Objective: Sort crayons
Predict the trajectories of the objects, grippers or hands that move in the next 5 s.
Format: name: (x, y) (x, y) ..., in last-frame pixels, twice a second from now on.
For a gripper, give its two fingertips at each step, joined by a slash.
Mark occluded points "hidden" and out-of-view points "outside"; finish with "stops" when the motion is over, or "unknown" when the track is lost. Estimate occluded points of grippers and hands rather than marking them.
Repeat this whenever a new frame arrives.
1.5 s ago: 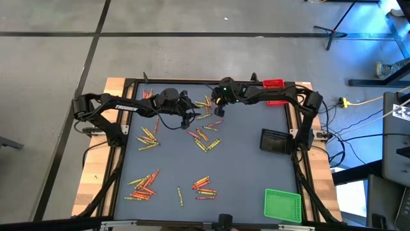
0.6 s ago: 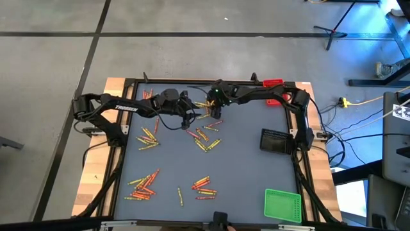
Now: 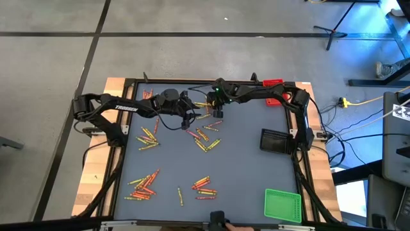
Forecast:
robot's left gripper: (201, 109)/(201, 115) (199, 103)/(200, 108) (197, 97)/(198, 102) (199, 99)/(199, 104) (198, 99)/(198, 104) (199, 102)/(199, 105) (198, 104)/(198, 105) (202, 100)/(202, 101) (205, 108)/(205, 109) (207, 115)/(207, 115) (207, 115)/(207, 115)
robot's right gripper: (209, 106)/(209, 102) (219, 103)/(219, 99) (224, 98)/(225, 94) (221, 103)/(222, 98) (220, 103)/(220, 99) (220, 103)/(220, 99) (220, 103)/(220, 99) (219, 105)/(220, 101) (216, 112)/(216, 100) (207, 118)/(206, 107) (205, 114)/(205, 113)

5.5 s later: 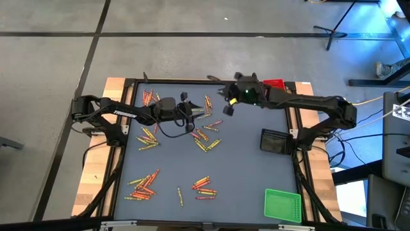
yellow crayon: hidden hidden (270, 92) (272, 94) hidden hidden hidden hidden hidden (271, 152) (271, 152)
robot's right gripper: (220, 91)/(220, 90) (256, 81)/(257, 80) (269, 86)/(270, 86) (270, 87)/(271, 86) (269, 97)/(270, 96) (270, 120)/(270, 119) (273, 132)/(273, 131) (270, 141)/(271, 140) (275, 145)/(277, 142) (248, 126)/(253, 120) (223, 114)/(227, 107)

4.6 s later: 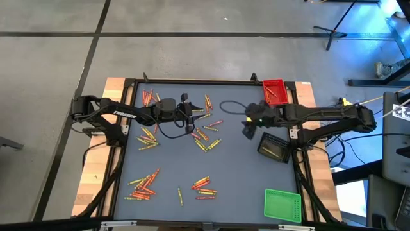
red crayon: (207, 105) (207, 105) (207, 105) hidden hidden hidden hidden hidden hidden hidden (215, 98)
robot's left gripper: (204, 110)/(205, 115) (200, 108)/(201, 113) (197, 104)/(199, 110) (193, 104)/(194, 110) (193, 104)/(194, 110) (193, 105)/(194, 110) (193, 105)/(194, 110) (193, 105)/(194, 110) (193, 105)/(194, 110) (195, 108)/(195, 114) (195, 108)/(196, 114)
robot's right gripper: (240, 122)/(244, 115) (220, 114)/(223, 107) (207, 111)/(211, 105) (206, 111)/(210, 105) (206, 109)/(210, 104) (206, 112)/(210, 107) (207, 111)/(209, 109) (209, 108)/(210, 108) (215, 99)/(216, 98) (249, 88)/(250, 88) (270, 92)/(271, 91)

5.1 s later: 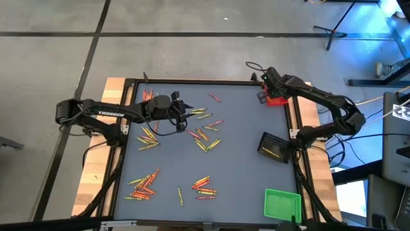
red crayon: (215, 98) (215, 98) (215, 98) (215, 98) (215, 98) (215, 98) (214, 98) (224, 105) hidden (254, 167) (277, 193)
robot's right gripper: (272, 93)/(273, 92) (272, 96)/(275, 95) (248, 94)/(255, 90) (221, 100)/(225, 95) (216, 100)/(218, 96) (218, 101)/(220, 99) (219, 100)/(220, 100) (228, 110)/(228, 109) (243, 143)/(244, 142) (263, 174)/(263, 173) (283, 199)/(284, 198)

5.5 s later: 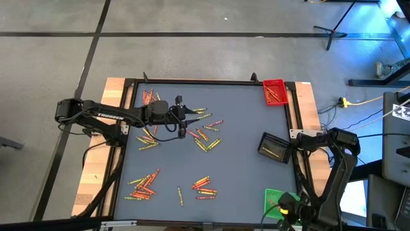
red crayon: (215, 123) (215, 123) (215, 123) (215, 123) (215, 123) (215, 123) (215, 123) (217, 121) (227, 124) (243, 144) (257, 165)
robot's left gripper: (199, 114)/(200, 119) (199, 114)/(200, 119) (199, 114)/(200, 120) (197, 120)/(197, 126) (195, 122)/(195, 127) (196, 121)/(196, 126) stops
robot's right gripper: (282, 211)/(282, 210) (285, 205)/(287, 203) (268, 184)/(270, 181) (248, 143)/(250, 140) (228, 125)/(229, 121) (219, 125)/(220, 118) (218, 126)/(218, 123) (219, 121)/(219, 121) (229, 123)/(229, 123) (246, 146)/(246, 145) (260, 169)/(260, 168)

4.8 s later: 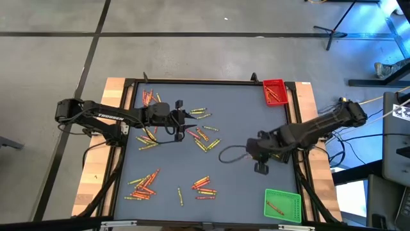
red crayon: (252, 157) (264, 178) (279, 196) (284, 196) (283, 198) stops
robot's right gripper: (254, 160)/(254, 159) (269, 182)/(269, 181) (284, 202)/(284, 202) (287, 200)/(290, 198) (265, 177)/(270, 171) (243, 142)/(247, 134) (222, 130)/(224, 123) (214, 129)/(215, 122) (212, 132)/(213, 128) (213, 129)/(213, 128) (225, 132)/(225, 131)

